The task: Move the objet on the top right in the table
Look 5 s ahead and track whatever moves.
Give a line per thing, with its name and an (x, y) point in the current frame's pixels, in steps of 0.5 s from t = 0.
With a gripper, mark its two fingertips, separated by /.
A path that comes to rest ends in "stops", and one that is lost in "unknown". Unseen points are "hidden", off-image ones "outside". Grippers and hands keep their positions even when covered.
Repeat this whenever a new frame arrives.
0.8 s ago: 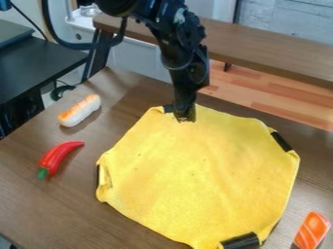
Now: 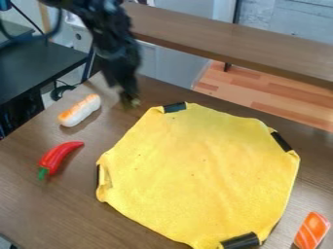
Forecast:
white and orange toy sushi: (80, 110) (80, 110) (80, 110) (80, 110) (78, 110) (83, 110) (114, 82) (150, 114) (186, 145) (217, 180) (223, 199)
black robot gripper: (133, 107)/(124, 99) (116, 104)/(106, 95) (101, 106)/(89, 95) (87, 113)/(75, 101) (79, 120)/(69, 106) (83, 123)/(75, 108) (112, 100)/(105, 85) (147, 137)/(140, 117) (184, 171)/(178, 148) (219, 215)/(213, 186) (228, 235)/(220, 201)

